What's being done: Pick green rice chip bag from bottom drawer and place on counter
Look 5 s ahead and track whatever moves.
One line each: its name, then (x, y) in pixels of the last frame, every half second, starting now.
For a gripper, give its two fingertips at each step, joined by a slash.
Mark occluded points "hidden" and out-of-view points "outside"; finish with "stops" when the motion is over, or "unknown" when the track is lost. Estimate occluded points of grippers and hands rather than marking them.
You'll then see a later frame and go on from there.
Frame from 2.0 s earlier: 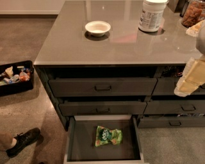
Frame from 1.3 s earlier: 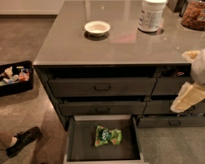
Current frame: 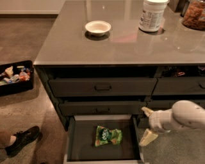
green rice chip bag: (108, 136) (108, 136) (108, 136) (108, 136) (108, 136) (108, 136) (106, 137) (103, 137) (101, 139) stops
robot gripper: (142, 108)/(141, 144) (142, 111)/(140, 146) (142, 113)/(139, 148) (135, 114)/(131, 146) (128, 115)/(124, 144) (118, 122)/(115, 147) (110, 128)/(109, 153) (105, 132)/(104, 155) (103, 133)/(102, 151) (101, 134)/(99, 146) (102, 134)/(100, 143)

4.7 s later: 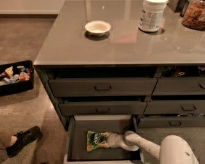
green rice chip bag: (99, 140) (102, 139) (104, 138) (108, 138) (115, 138) (125, 137) (136, 133) (144, 128) (147, 123) (149, 117) (146, 101)
robot gripper: (100, 134)/(98, 144) (102, 134)/(101, 143) (105, 133)/(104, 141) (109, 133)/(108, 139) (117, 132)/(117, 139) (127, 131)/(127, 139) (137, 129)/(138, 138) (144, 125)/(146, 134) (146, 119)/(148, 129) (147, 113)/(149, 123) (143, 99)/(145, 109)

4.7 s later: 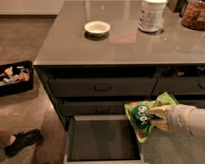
green rice chip bag: (150, 115) (141, 93) (124, 78) (111, 66) (112, 56) (110, 46) (102, 39) (94, 44) (96, 44) (97, 45) (98, 45)
robot gripper: (148, 111)/(150, 121) (138, 92)/(141, 102) (120, 77)/(123, 86) (107, 65)/(110, 74) (108, 54)/(111, 64) (106, 44)/(109, 53) (101, 34)/(102, 43) (95, 38)/(97, 46) (97, 38)/(99, 45) (100, 37)/(101, 44) (100, 37)/(102, 44)

